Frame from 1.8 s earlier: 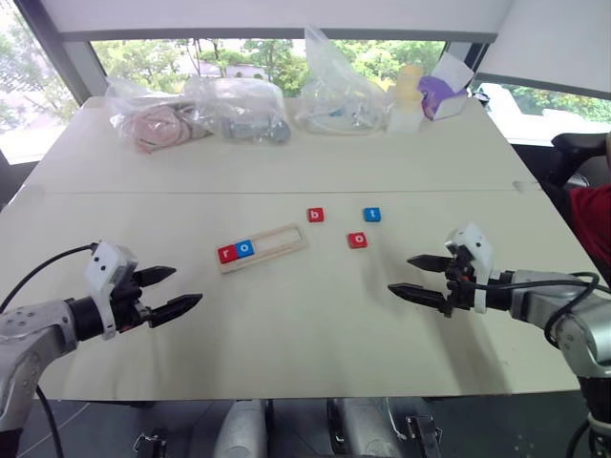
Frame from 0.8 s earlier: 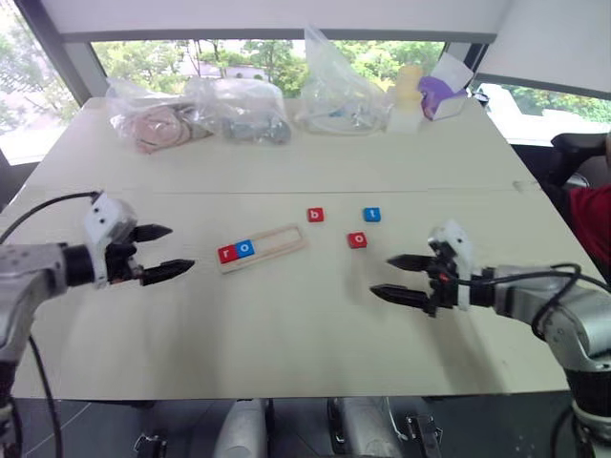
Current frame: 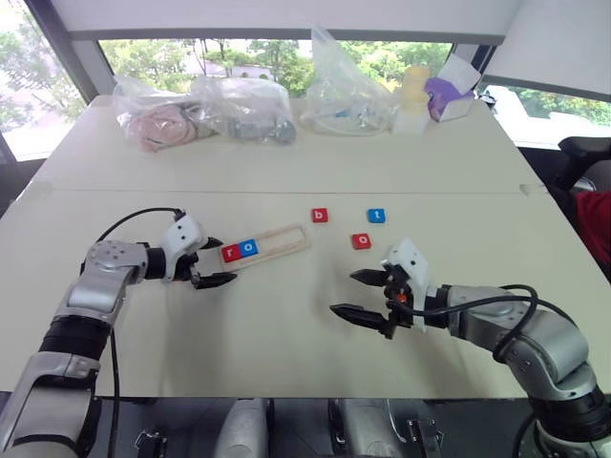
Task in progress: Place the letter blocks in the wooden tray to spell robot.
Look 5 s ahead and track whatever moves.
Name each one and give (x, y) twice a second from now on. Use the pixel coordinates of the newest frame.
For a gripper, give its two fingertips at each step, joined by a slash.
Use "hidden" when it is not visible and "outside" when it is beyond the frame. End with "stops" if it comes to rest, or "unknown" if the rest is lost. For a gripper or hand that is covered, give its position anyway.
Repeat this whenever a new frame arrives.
wooden tray: (265, 248) (279, 255) (292, 262) (303, 267) (302, 266) (299, 266) stops
red letter r block: (231, 253) (245, 255) (259, 258) (270, 260) (269, 262) (265, 262) (258, 264) (258, 264) stops
blue letter o block: (248, 248) (262, 253) (276, 258) (287, 261) (287, 262) (284, 262) (276, 263) (276, 263) (276, 263) stops
red letter b block: (320, 215) (320, 215) (320, 216) (320, 217) (320, 217) (316, 216) (308, 215) (309, 213) (352, 238) (405, 270) (407, 273)
blue letter t block: (376, 216) (376, 216) (376, 216) (376, 217) (376, 217) hidden (361, 213) (363, 213) (364, 213) stops
left gripper: (223, 243)/(238, 276) (239, 244)/(248, 278) (255, 244)/(258, 280) (267, 247)/(265, 283) (256, 244)/(256, 280) (215, 228)/(221, 264) (204, 234)/(220, 267) (214, 230)/(233, 264) (247, 235)/(261, 273) (284, 244)/(292, 285) (278, 244)/(286, 284)
right gripper: (349, 275)/(329, 306) (361, 270)/(339, 298) (373, 265)/(348, 291) (383, 260)/(355, 284) (378, 248)/(350, 270) (342, 215)/(316, 234) (318, 202)/(292, 216) (314, 207)/(300, 216) (357, 234)/(343, 240) (411, 266)/(393, 270) (454, 211)/(412, 217)

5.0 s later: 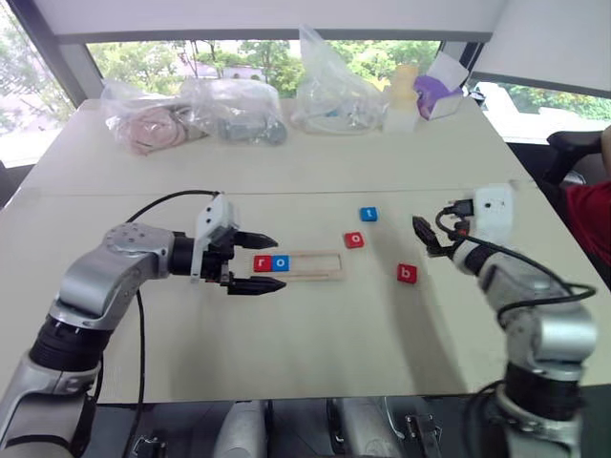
red letter b block: (407, 273) (408, 273) (394, 264) (362, 236) (317, 247) (301, 257) stops
left gripper: (278, 244)/(286, 284) (289, 271)/(291, 322) (262, 264)/(268, 309) (226, 254)/(236, 295) (219, 261)/(232, 301) (216, 260)/(232, 299) (216, 258)/(233, 297) (218, 259)/(235, 297) (238, 253)/(255, 292) (262, 244)/(280, 284) (271, 241)/(289, 281)
right gripper: (454, 211)/(412, 217) (423, 251)/(410, 285) (404, 251)/(394, 275) (369, 230)/(360, 246) (323, 238)/(317, 256) (306, 246)/(302, 266) (302, 247)/(298, 275) (313, 228)/(306, 262) (351, 217)/(332, 244) (377, 221)/(347, 239) (370, 227)/(343, 241)

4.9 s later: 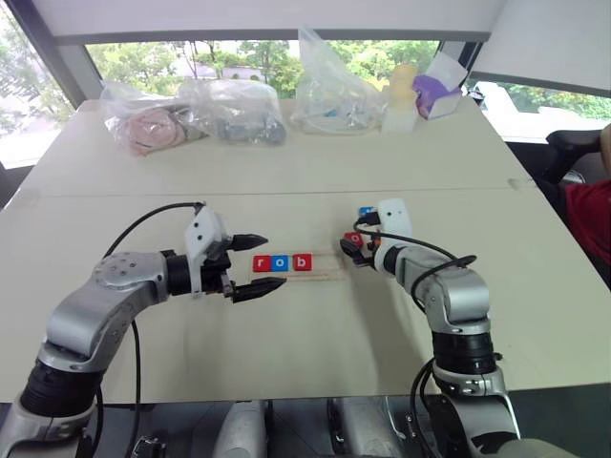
red letter o block: (353, 239) (364, 238) (384, 242) (388, 261) (391, 272) (393, 273) (391, 273) (386, 272) (342, 251) (327, 253) (321, 259)
left gripper: (269, 240)/(287, 280) (277, 245)/(295, 285) (287, 250)/(301, 292) (290, 258)/(300, 302) (292, 265)/(298, 311) (293, 270)/(295, 319) (287, 271)/(291, 320) (274, 266)/(282, 313) (249, 253)/(259, 294) (243, 253)/(255, 293) (241, 255)/(254, 294)
right gripper: (369, 226)/(340, 240) (374, 232)/(354, 243) (390, 238)/(372, 247) (396, 252)/(366, 259) (402, 258)/(370, 271) (405, 256)/(391, 285) (400, 258)/(394, 291) (389, 262)/(384, 284) (344, 242)/(339, 261) (329, 243)/(325, 262) (322, 249)/(318, 269)

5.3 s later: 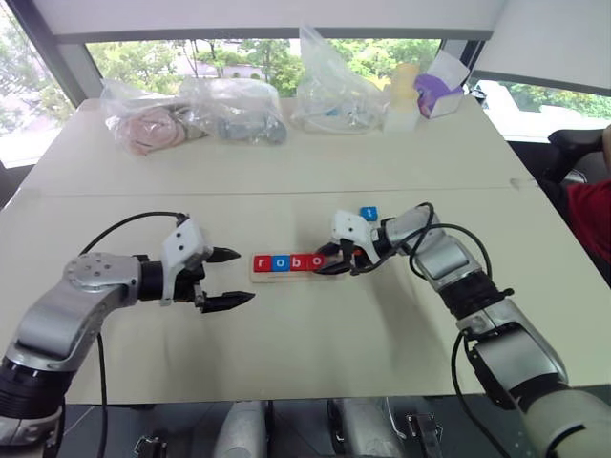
blue letter t block: (368, 214) (368, 214) (368, 214) (368, 214) hidden (371, 214) (368, 214) (367, 214) (361, 214) (395, 229) (407, 266)
left gripper: (242, 256)/(256, 295) (243, 254)/(257, 294) (244, 253)/(259, 292) (247, 250)/(262, 289) (250, 247)/(266, 286) (258, 227)/(275, 266) (276, 184)/(299, 221) (275, 197)/(298, 234) (270, 204)/(293, 240) (287, 239)/(303, 279) (315, 248)/(327, 292)
right gripper: (317, 251)/(313, 271) (314, 247)/(311, 273) (314, 240)/(311, 275) (320, 237)/(317, 273) (329, 227)/(323, 263) (349, 198)/(335, 230) (372, 193)/(346, 204) (374, 205)/(353, 220) (367, 210)/(351, 223) (400, 226)/(383, 239) (413, 261)/(394, 268)

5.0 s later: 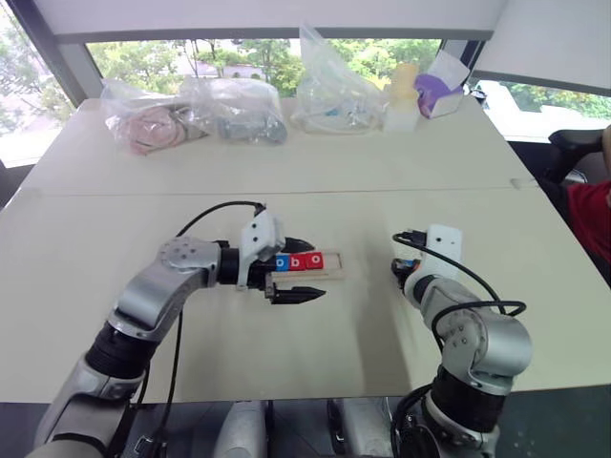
blue letter t block: (407, 266) (409, 270) (408, 270) (408, 270) (396, 261) (354, 248) (343, 256) (337, 256) (335, 258) (327, 263) (325, 261)
left gripper: (315, 248)/(327, 292) (312, 247)/(323, 291) (300, 259)/(302, 309) (294, 265)/(298, 314) (280, 261)/(284, 308) (260, 252)/(267, 296) (260, 261)/(271, 305) (261, 258)/(273, 302) (262, 257)/(275, 300) (264, 264)/(278, 306) (264, 262)/(280, 304)
right gripper: (413, 261)/(394, 268) (437, 226)/(401, 233) (414, 225)/(403, 261) (410, 245)/(405, 280) (396, 252)/(392, 271) (354, 239)/(350, 258) (343, 246)/(341, 265) (337, 245)/(335, 265) (336, 248)/(332, 267) (327, 253)/(325, 273) (325, 251)/(322, 271)

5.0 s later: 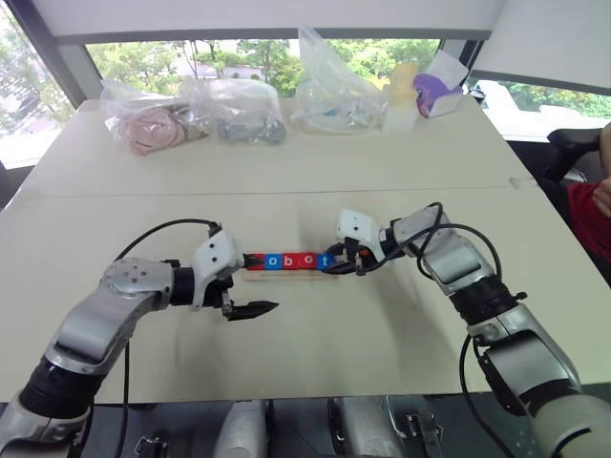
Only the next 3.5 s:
left gripper: (264, 261)/(280, 303) (264, 265)/(280, 307) (253, 251)/(268, 290) (250, 257)/(266, 295) (247, 257)/(264, 295) (243, 257)/(259, 294) (242, 257)/(259, 294) (235, 254)/(253, 289)
right gripper: (325, 252)/(322, 271) (334, 231)/(328, 267) (344, 224)/(333, 257) (338, 221)/(326, 255) (341, 217)/(327, 249) (340, 223)/(327, 260) (335, 225)/(322, 261) (345, 228)/(332, 265)

